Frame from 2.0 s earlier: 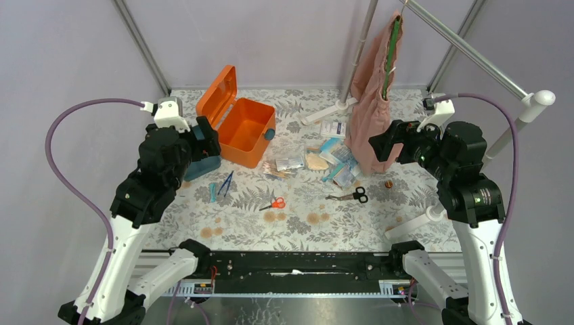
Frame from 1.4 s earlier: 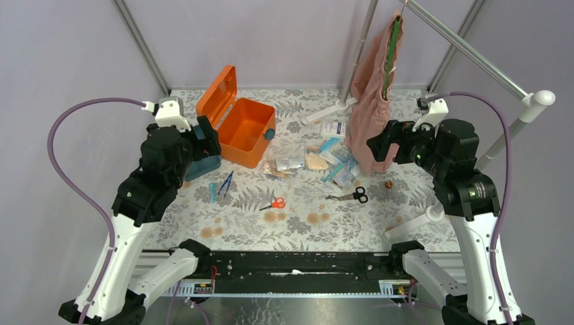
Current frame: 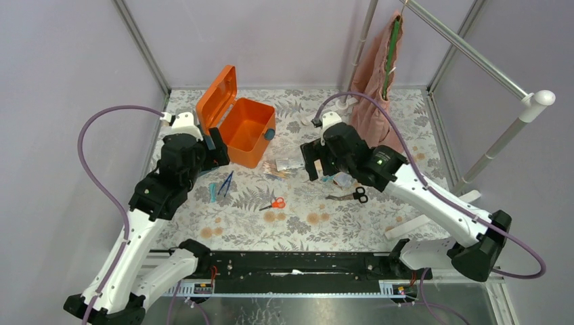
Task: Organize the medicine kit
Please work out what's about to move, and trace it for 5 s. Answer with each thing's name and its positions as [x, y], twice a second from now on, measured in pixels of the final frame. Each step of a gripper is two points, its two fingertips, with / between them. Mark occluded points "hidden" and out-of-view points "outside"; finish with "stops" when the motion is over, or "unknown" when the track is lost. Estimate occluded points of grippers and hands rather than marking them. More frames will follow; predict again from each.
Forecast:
robot's left gripper: [196, 151]/[226, 146] [204, 155]/[232, 150] [205, 155]/[233, 151] [205, 155]/[234, 151] [207, 155]/[235, 151] [208, 154]/[236, 150] [210, 154]/[237, 150] [208, 154]/[236, 150] [208, 154]/[236, 150] [208, 154]/[236, 150] [201, 149]/[230, 143]
robot's right gripper: [306, 167]/[332, 156] [317, 170]/[342, 163] [332, 178]/[356, 173] [334, 183]/[352, 179] [339, 181]/[349, 178] [332, 171]/[347, 168] [330, 183]/[348, 174] [336, 189]/[349, 177] [340, 181]/[346, 176] [343, 176]/[343, 176] [320, 149]/[320, 149]

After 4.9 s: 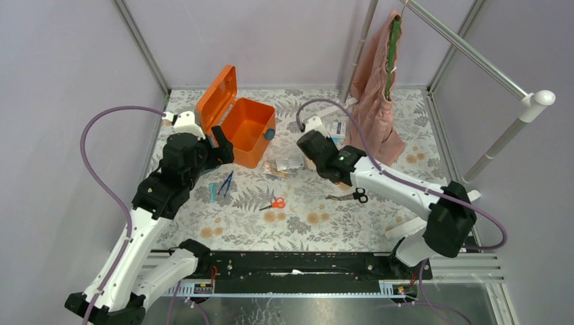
small clear pouch of wipes: hidden [263, 144] [238, 139] [239, 145] stops
small clear bag with blue sachets: hidden [347, 166] hidden [347, 165] [347, 165] [347, 165] [347, 165] [347, 165] [345, 162] [340, 158] [307, 146]
robot's left gripper: [203, 150]/[231, 144] [197, 155]/[225, 148] [200, 160]/[228, 152] [202, 161]/[229, 154] [205, 161]/[232, 154] [205, 162]/[232, 155] [205, 162]/[232, 155] [206, 162]/[233, 155] [206, 162]/[233, 155] [207, 162]/[234, 155] [201, 162]/[228, 154]
robot's right gripper: [329, 154]/[329, 154] [263, 135]/[263, 135] [235, 127]/[239, 126] [263, 125]/[274, 122] [323, 148]/[337, 147] [345, 158]/[361, 158] [348, 159]/[361, 159] [351, 165]/[355, 165] [352, 156]/[352, 156] [345, 150]/[345, 150] [312, 133]/[312, 133]

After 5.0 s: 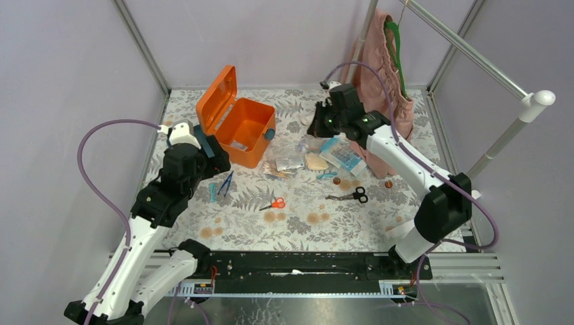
small clear bag with blue sachets: [305, 145] [277, 138] [248, 132] [240, 142] stops
long blue and white packet: [343, 156] [343, 156] [343, 156] [343, 156] [343, 156] [343, 156] [343, 156] [342, 156] [341, 155] [339, 153] [321, 130]
robot's right gripper: [308, 131]/[308, 131] [258, 110]/[258, 110] [239, 115]/[241, 115] [265, 120]/[273, 118] [314, 141]/[328, 138] [337, 166]/[353, 156] [342, 176]/[356, 162] [347, 176]/[359, 162] [351, 171]/[354, 168] [352, 165]/[352, 165] [343, 140]/[343, 140]

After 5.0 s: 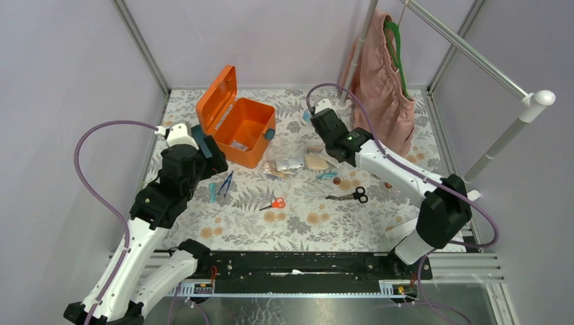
long blue and white packet: [319, 128] [285, 117] [255, 117] [246, 138] stops
clear bag with silvery strips: [289, 163] [289, 163] [289, 163] [289, 163] [289, 163] [289, 163] [289, 163] [288, 163] [286, 162] [292, 156] [298, 148]
robot's right gripper: [340, 139]/[340, 139] [292, 132]/[292, 132] [257, 125]/[257, 125] [244, 123]/[250, 126] [299, 129]/[311, 132] [308, 164]/[322, 169] [293, 172]/[305, 183] [294, 166]/[303, 179] [292, 157]/[297, 168] [299, 164]/[299, 164] [304, 146]/[304, 146]

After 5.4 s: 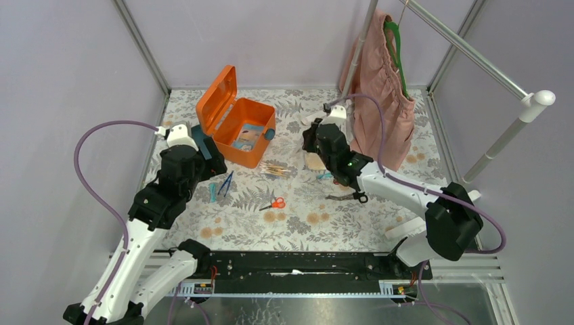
clear bag with silvery strips: [303, 142] [284, 133] [265, 132] [252, 132] stops
robot's right gripper: [305, 132]/[305, 132] [269, 106]/[269, 106] [242, 112]/[248, 112] [287, 123]/[298, 123] [297, 156]/[311, 150] [275, 191]/[283, 174] [275, 189]/[279, 172] [274, 182]/[276, 172] [278, 178]/[278, 178] [280, 160]/[280, 160] [279, 179]/[285, 164]

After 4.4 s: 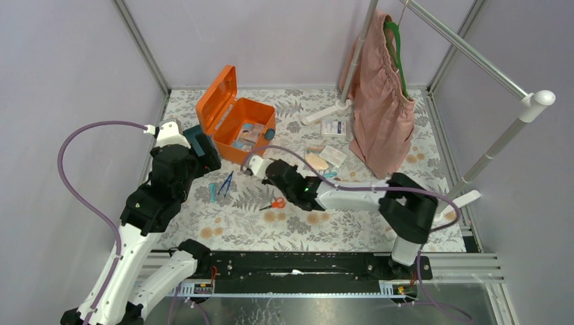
bag of cotton swabs: hidden hidden hidden [275, 170] [276, 168] [279, 165] [275, 159] [259, 134] [245, 126] [242, 135] [241, 139]
robot's right gripper: [280, 164]/[280, 164] [279, 175]/[286, 163] [276, 189]/[280, 174] [276, 182]/[279, 167] [276, 174]/[277, 167] [281, 170]/[281, 170] [279, 155]/[279, 155] [277, 138]/[277, 138] [247, 120]/[247, 120] [250, 122]/[256, 123] [294, 126]/[310, 122]

